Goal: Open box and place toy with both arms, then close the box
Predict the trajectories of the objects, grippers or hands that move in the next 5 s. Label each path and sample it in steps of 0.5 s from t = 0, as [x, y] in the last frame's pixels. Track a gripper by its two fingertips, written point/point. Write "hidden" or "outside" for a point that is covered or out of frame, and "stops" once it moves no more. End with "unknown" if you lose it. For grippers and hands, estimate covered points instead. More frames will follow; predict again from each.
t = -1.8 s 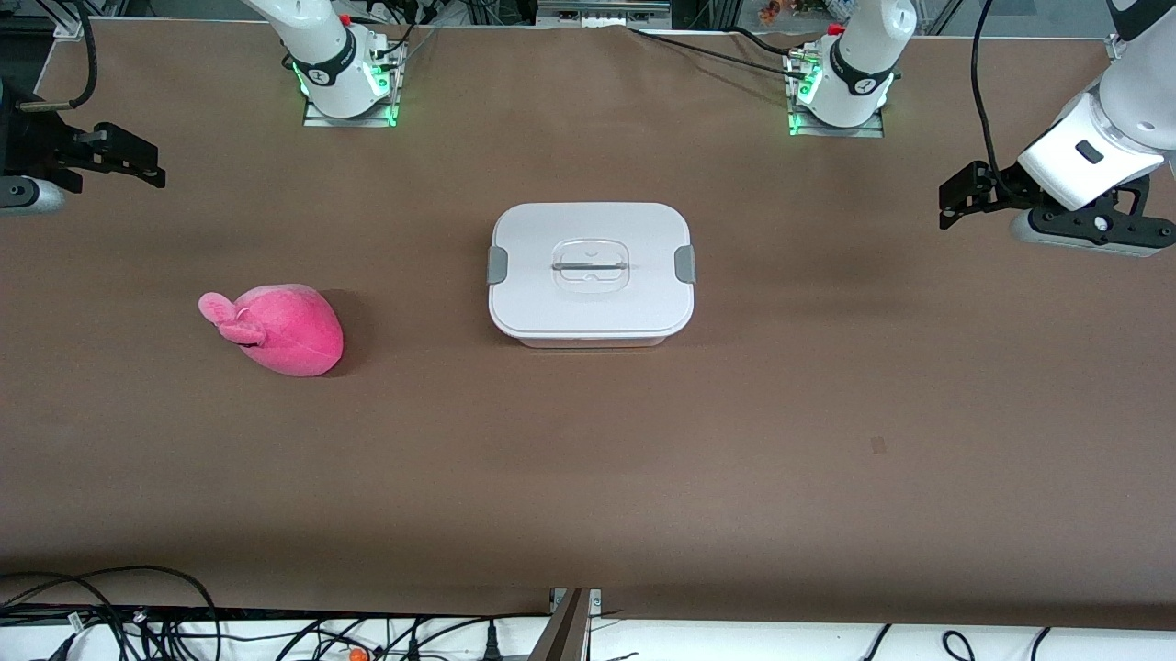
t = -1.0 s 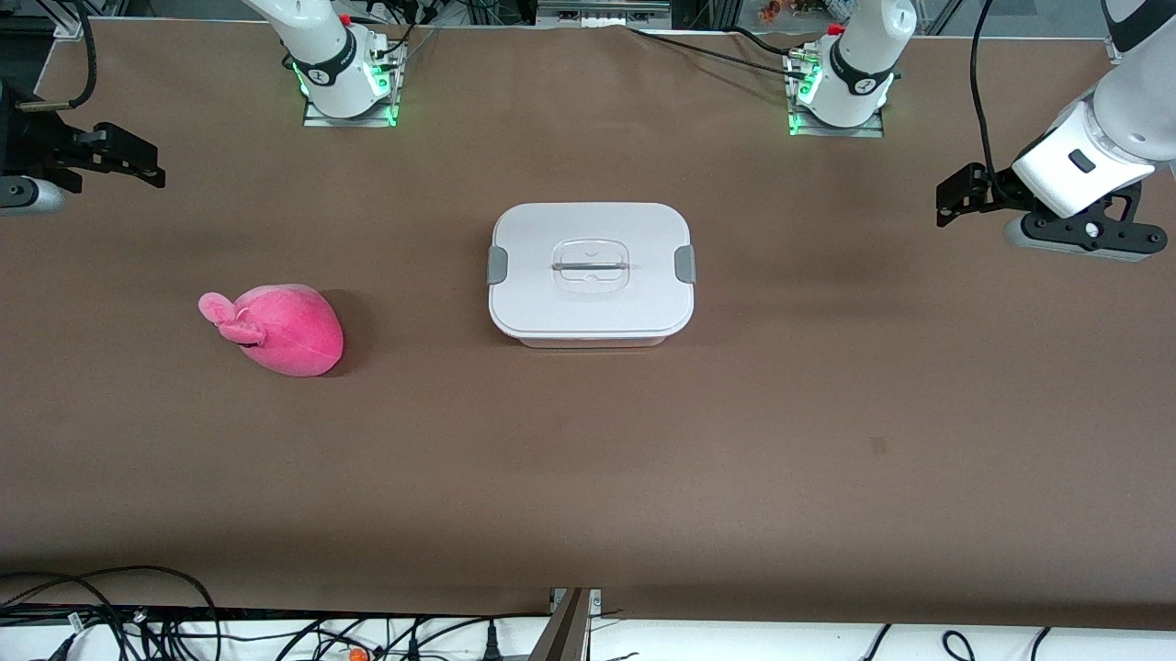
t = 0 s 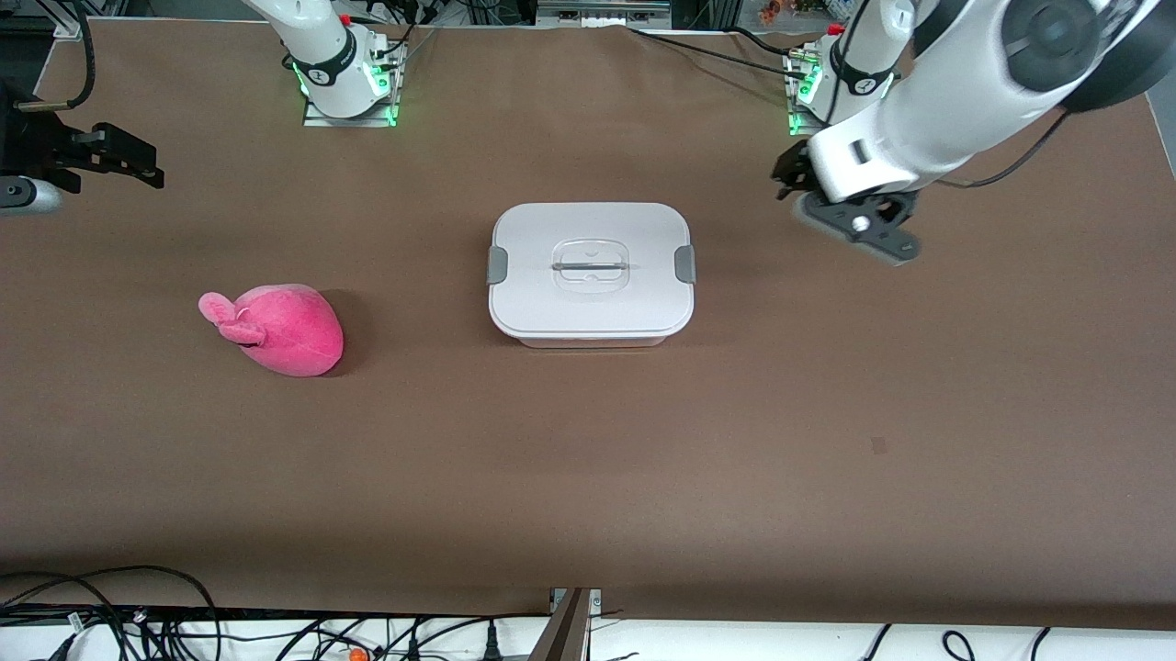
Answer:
pink plush toy: [279, 329] [279, 329] [279, 329] [279, 329] [279, 329] [279, 329] [280, 328] [284, 327] [287, 326] [324, 301] [404, 266]
white box lid with grey clips: [590, 270] [590, 270] [590, 270] [590, 270] [590, 270] [590, 268] [609, 263] [701, 265] [793, 267] [871, 290] [905, 330]
robot's left gripper: [780, 194]/[841, 224] [627, 202]/[672, 245] [598, 219]/[625, 272] [588, 229]/[604, 281] [585, 244]/[593, 285] [591, 261]/[592, 266] [590, 243]/[591, 247] [639, 222]/[640, 227] [758, 231]/[759, 235] [876, 273]/[876, 277] [902, 326]/[902, 331]
robot's right gripper: [81, 185]/[158, 181] [96, 202]/[171, 197] [134, 240]/[202, 244] [199, 283]/[255, 297] [218, 277]/[269, 296] [236, 288]/[282, 308] [238, 297]/[283, 317] [258, 310]/[273, 316] [263, 319]/[267, 320] [275, 292]/[279, 291] [373, 251]/[377, 249]

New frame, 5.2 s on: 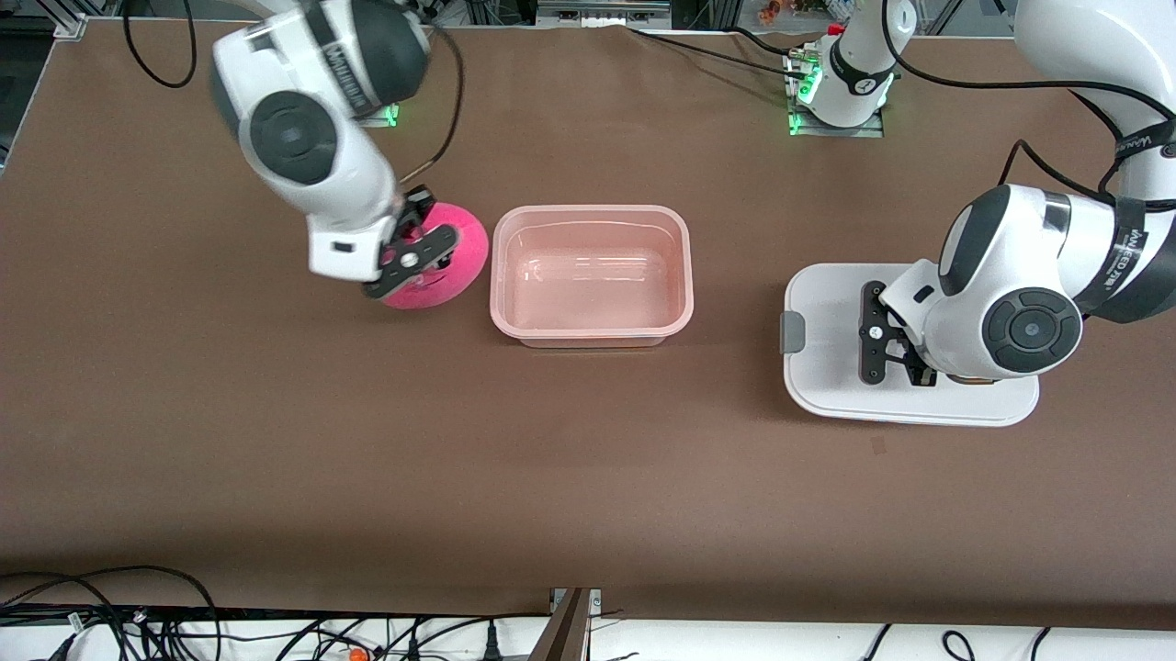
pink plush toy: [434, 255] [470, 255] [522, 248] [583, 279] [590, 283] [590, 283] hidden hidden hidden hidden hidden
white box lid with grey clips: [910, 343] [908, 347] [908, 349] [908, 349] [837, 329] [700, 262] [611, 264] [602, 279] [595, 276] stops
robot's left gripper: [906, 335]/[906, 340] [904, 339]/[904, 344] [904, 340]/[904, 344] [904, 340]/[904, 344] [842, 323]/[841, 327] [697, 253]/[696, 258] [611, 256]/[612, 260] [602, 269]/[602, 273] [595, 268]/[595, 271] stops
robot's right gripper: [399, 240]/[403, 237] [470, 232]/[474, 229] [541, 241]/[556, 227] [526, 196]/[576, 164] [359, 249]/[430, 236] [176, 262]/[260, 262] [107, 239]/[183, 244] [81, 186]/[158, 191] [72, 179]/[148, 186] stops

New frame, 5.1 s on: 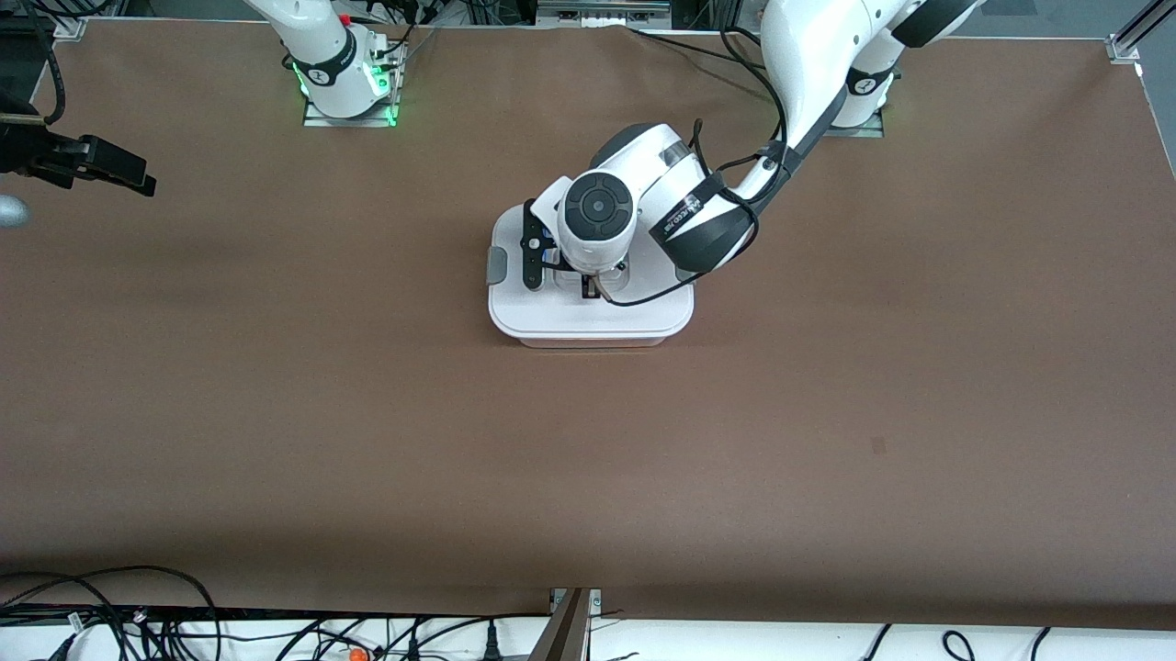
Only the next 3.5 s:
robot's left gripper: [590, 263]/[590, 267] [591, 258]/[591, 273] [607, 212]/[624, 265] [705, 189]/[758, 230] [887, 244]/[962, 264] [953, 258]/[1029, 261] [943, 220]/[1020, 224] [941, 217]/[1017, 223]

